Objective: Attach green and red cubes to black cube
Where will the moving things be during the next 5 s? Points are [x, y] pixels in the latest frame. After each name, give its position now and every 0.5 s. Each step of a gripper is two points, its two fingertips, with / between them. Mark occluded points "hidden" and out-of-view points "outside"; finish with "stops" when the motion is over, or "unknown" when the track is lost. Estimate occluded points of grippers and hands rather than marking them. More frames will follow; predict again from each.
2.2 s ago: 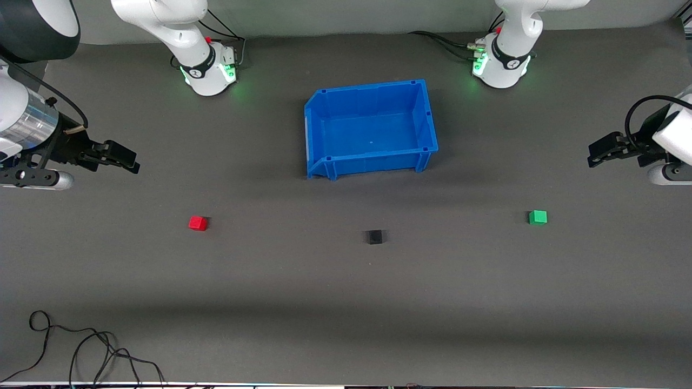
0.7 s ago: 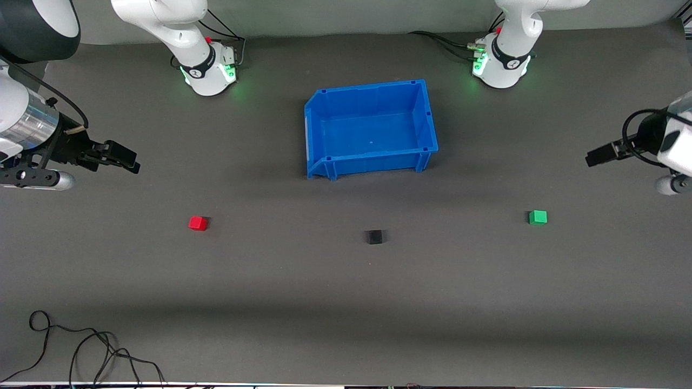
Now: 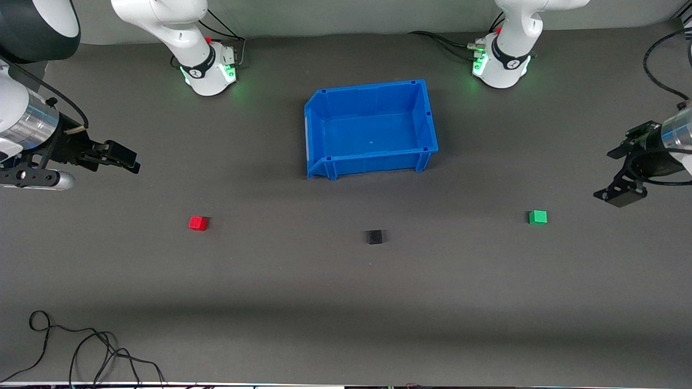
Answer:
red cube: [198, 224] [198, 224] [198, 224] [198, 224] [198, 224] [198, 224] [198, 224] [201, 225] [200, 225] [200, 225] [216, 223]
robot's left gripper: [599, 196]/[610, 158] [606, 205]/[604, 164] [594, 203]/[591, 165] [578, 200]/[574, 167] [564, 204]/[559, 174] [549, 215]/[544, 188] [546, 220]/[540, 194] [546, 225]/[539, 199] [545, 227]/[539, 201] [545, 229]/[539, 203] [540, 223]/[537, 212]
robot's right gripper: [99, 168]/[137, 170] [99, 168]/[137, 170] [99, 168]/[137, 170] [101, 168]/[139, 169] [125, 190]/[159, 192] [155, 208]/[184, 212] [175, 221]/[202, 224] [182, 226]/[207, 230] [189, 228]/[205, 231] [193, 229]/[203, 231] [205, 229]/[215, 233]

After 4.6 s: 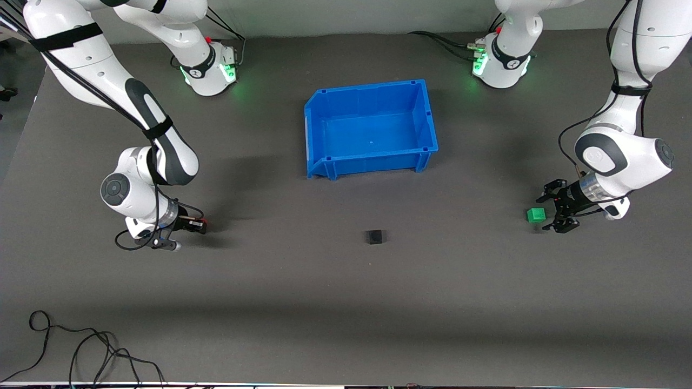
red cube: [200, 225] [223, 223] [280, 224] [309, 235] [340, 233] [352, 234] [354, 238] [357, 235] stops
green cube: [536, 215] [537, 217] [544, 229] [506, 233] [453, 234] [415, 236] [402, 241] [397, 240] [392, 237] [386, 236] [386, 236]
robot's left gripper: [545, 229]/[538, 203] [540, 223]/[538, 213] [547, 236]/[544, 224] [517, 243]/[513, 231] [453, 241]/[450, 229] [416, 242]/[413, 230] [404, 247]/[401, 236] [396, 246]/[394, 235] [393, 244]/[391, 233] [387, 241]/[385, 230] [387, 241]/[385, 230]
robot's right gripper: [193, 229]/[203, 231] [219, 227]/[228, 232] [274, 223]/[280, 232] [304, 235]/[307, 247] [337, 228]/[338, 240] [347, 230]/[347, 242] [349, 235]/[348, 246] [352, 232]/[352, 243] stops

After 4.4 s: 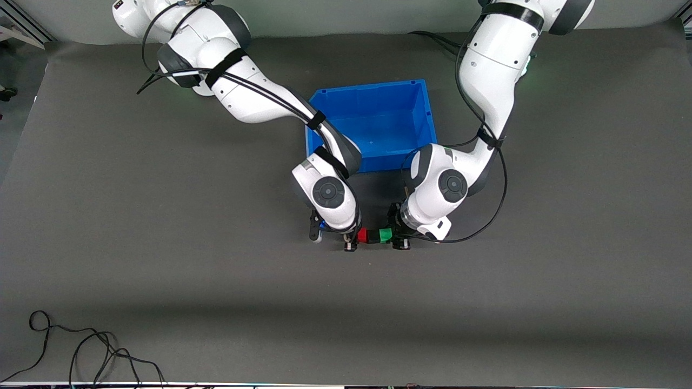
robot's left gripper: [387, 241]/[385, 230] [387, 241]/[385, 230] [387, 247]/[383, 224] [421, 262]/[415, 233] [490, 252]/[497, 222] [537, 207]/[561, 183] [566, 179]/[604, 173] [588, 163]/[633, 165] [593, 162]/[639, 164] stops
robot's right gripper: [356, 230]/[356, 242] [357, 231]/[356, 242] [357, 229]/[356, 243] [358, 227]/[357, 255] [315, 210]/[324, 242] [219, 174]/[245, 203] [122, 168]/[160, 181] [97, 180]/[139, 182] [100, 182]/[141, 184] [92, 179]/[131, 182] [98, 179]/[137, 180]

